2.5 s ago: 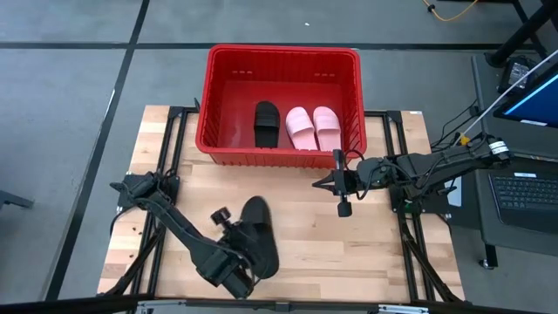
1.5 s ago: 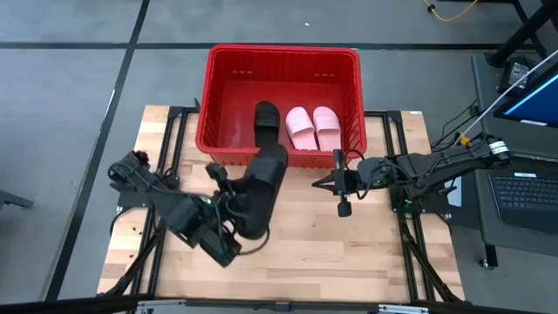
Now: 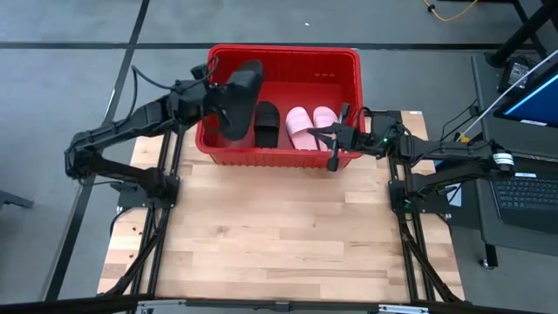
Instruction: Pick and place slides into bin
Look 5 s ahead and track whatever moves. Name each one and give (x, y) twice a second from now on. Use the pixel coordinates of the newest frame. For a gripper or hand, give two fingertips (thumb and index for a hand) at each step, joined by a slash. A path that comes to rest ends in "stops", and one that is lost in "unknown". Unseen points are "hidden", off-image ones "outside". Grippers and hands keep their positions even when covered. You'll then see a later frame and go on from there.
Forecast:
black slide sandal: (242, 100) (239, 94) (238, 97) (238, 106) (237, 114) (236, 122) stops
human hand: outside outside (177, 297)/(179, 290) (179, 297)/(181, 290) (182, 298)/(184, 291) (185, 298)/(187, 291) (191, 298)/(193, 290) (193, 299)/(194, 291) (192, 301)/(194, 294) (191, 302)/(193, 294) (188, 301)/(190, 293)
robot's left gripper: (234, 83)/(234, 84) (229, 73)/(229, 73) (234, 81)/(234, 82) (238, 89)/(238, 90) (236, 100)/(236, 100) (236, 106)/(236, 107) (239, 109)/(239, 109) (239, 113)/(239, 113) (239, 117)/(239, 117) (239, 120)/(239, 121) (239, 118)/(239, 124)
robot's right gripper: (307, 130)/(308, 130) (309, 124)/(310, 123) stops

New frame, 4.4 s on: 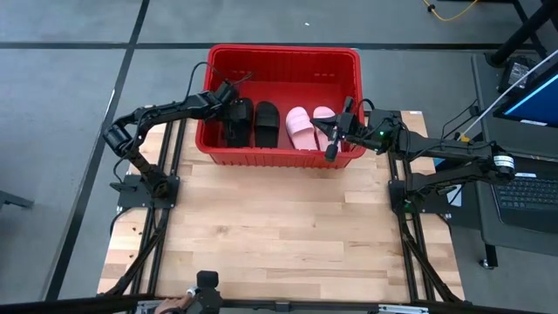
robot's left gripper: (239, 119)/(239, 119) (239, 119)/(239, 124) (238, 111)/(238, 119) (237, 105)/(238, 109) (227, 113)/(227, 113) (235, 149)/(235, 149) (222, 157)/(222, 157) (212, 159)/(212, 159) (217, 171)/(217, 171) (220, 176)/(220, 176) (219, 162)/(219, 162)
robot's right gripper: (311, 120)/(311, 120) (311, 120)/(311, 120) (311, 120)/(311, 120) (311, 119)/(311, 119) (311, 131)/(311, 131) (308, 170)/(308, 170) (310, 179)/(310, 179) (309, 176)/(309, 176) (309, 173)/(309, 173) (323, 174)/(323, 174) (347, 178)/(347, 178)

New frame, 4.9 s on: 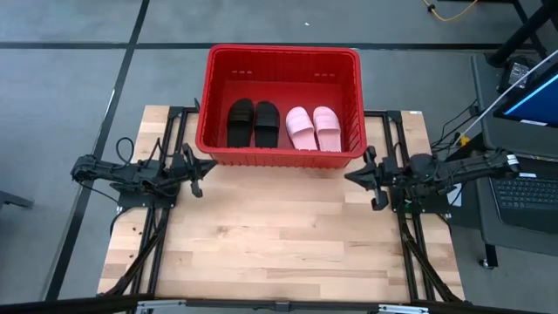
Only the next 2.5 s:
robot's right gripper: (345, 175)/(345, 175) (355, 185)/(355, 185) (353, 188)/(353, 188) stops

